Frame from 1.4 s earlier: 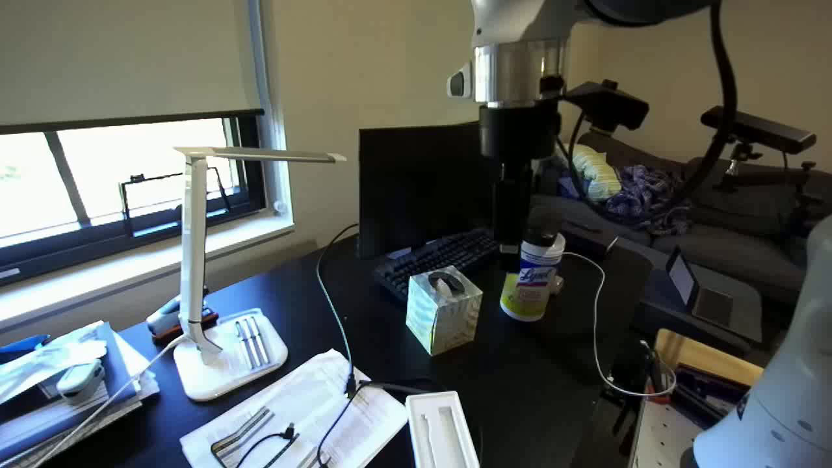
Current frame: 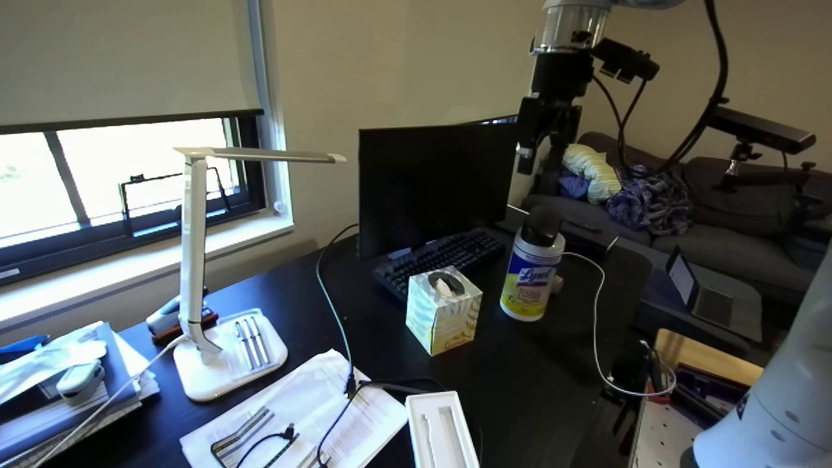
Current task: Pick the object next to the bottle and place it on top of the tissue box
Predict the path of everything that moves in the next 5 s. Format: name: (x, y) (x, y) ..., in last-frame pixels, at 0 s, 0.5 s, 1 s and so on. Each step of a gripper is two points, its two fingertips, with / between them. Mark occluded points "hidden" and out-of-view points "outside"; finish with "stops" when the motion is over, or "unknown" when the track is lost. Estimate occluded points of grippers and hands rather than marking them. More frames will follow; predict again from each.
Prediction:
black robot gripper: (524, 173)/(550, 173) (530, 162)/(561, 167) (536, 152)/(571, 161) (542, 148)/(581, 160) (544, 165)/(586, 176) (541, 168)/(582, 180) (543, 192)/(583, 204) (549, 212)/(588, 222) (548, 226)/(586, 237) (547, 241)/(585, 252) (547, 252)/(583, 264)

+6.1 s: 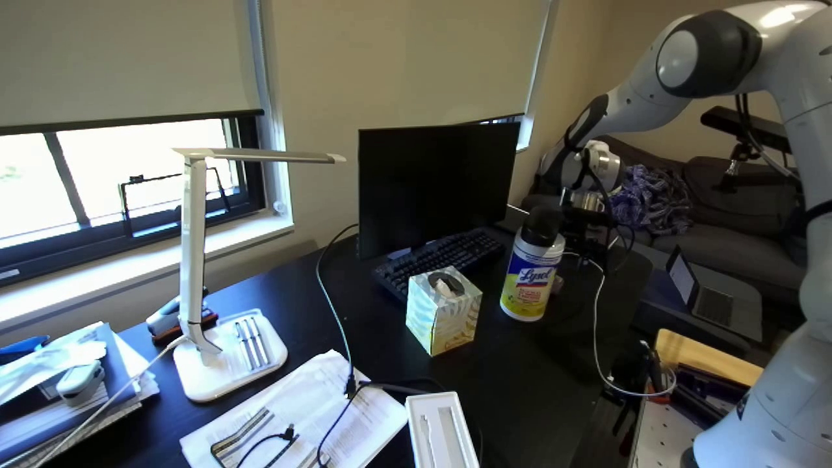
black robot gripper: (545, 270)/(578, 283) (542, 278)/(576, 291) (541, 282)/(572, 295) (549, 277)/(578, 292) (548, 268)/(578, 284) (546, 265)/(578, 280) (541, 256)/(573, 270) (538, 254)/(569, 268) (537, 257)/(568, 271) (534, 263)/(565, 276) (532, 272)/(563, 285)

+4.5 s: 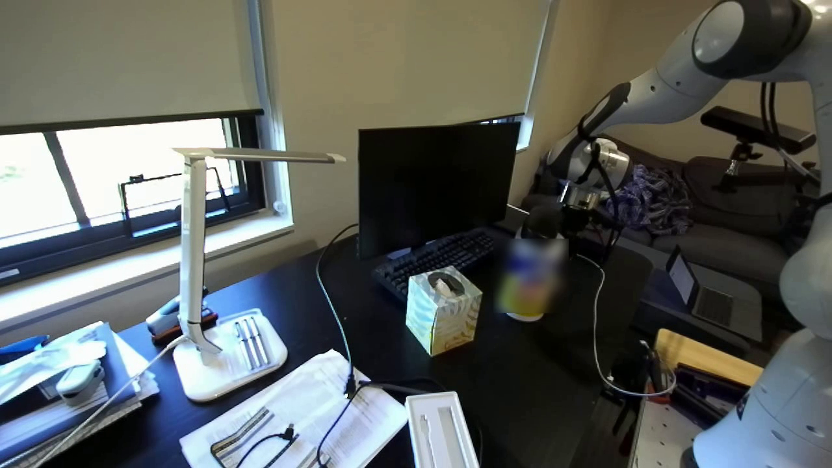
small translucent plastic case: (550, 281) (550, 281) (550, 281) (554, 275) (559, 238) (568, 194) (555, 170) (547, 163) (542, 159) (537, 156) (522, 160)
black robot gripper: (534, 263)/(566, 276) (532, 272)/(563, 285) (534, 276)/(562, 287) (548, 272)/(559, 280) (556, 235)/(566, 243) (567, 188)/(573, 195) (555, 167)/(560, 165) (547, 162)/(552, 156) (542, 160)/(547, 153) (537, 158)/(542, 149) (524, 164)/(528, 153)

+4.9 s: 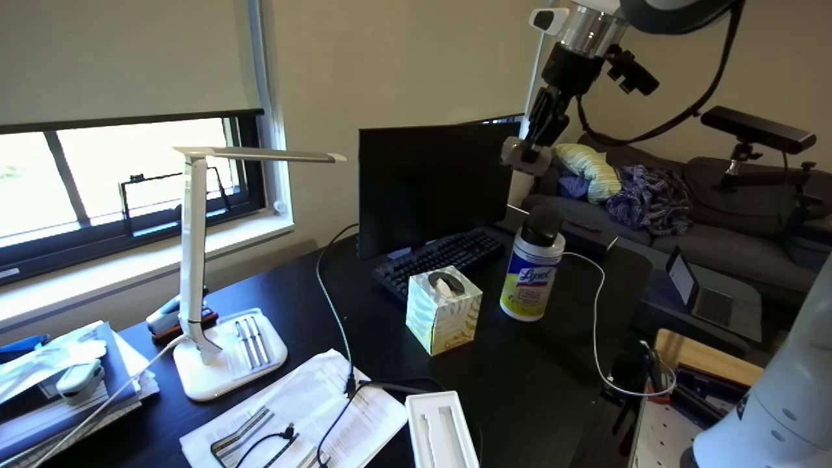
small translucent plastic case: (525, 156) (515, 171) (505, 190) (495, 226) (487, 260) (487, 263) (477, 265) (460, 272) (451, 274) stops
black robot gripper: (526, 160)/(530, 149) (517, 176)/(521, 164) (508, 195)/(512, 182) (497, 231)/(501, 218) (487, 265)/(493, 252) (485, 267)/(494, 255) (472, 268)/(485, 259) (454, 274)/(466, 265) (446, 277)/(455, 267) (445, 281)/(453, 268) (443, 271)/(458, 254)

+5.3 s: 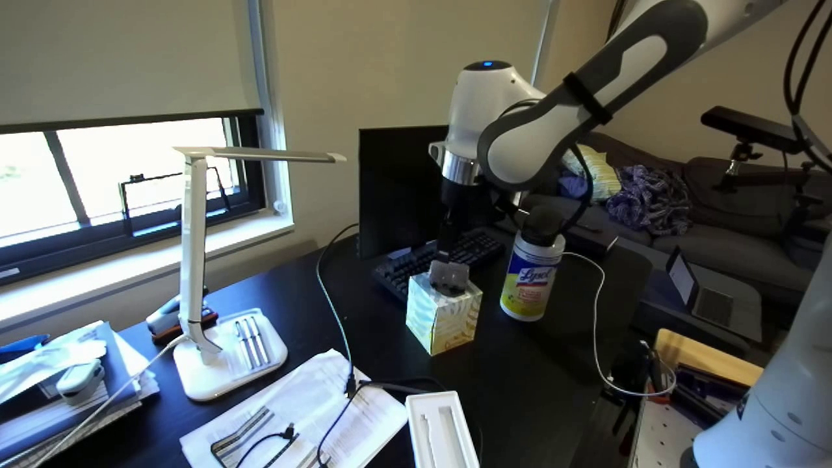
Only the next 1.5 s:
black robot gripper: (441, 260)/(464, 242) (460, 232)/(484, 216) (505, 236)/(521, 218) (551, 243)/(559, 222)

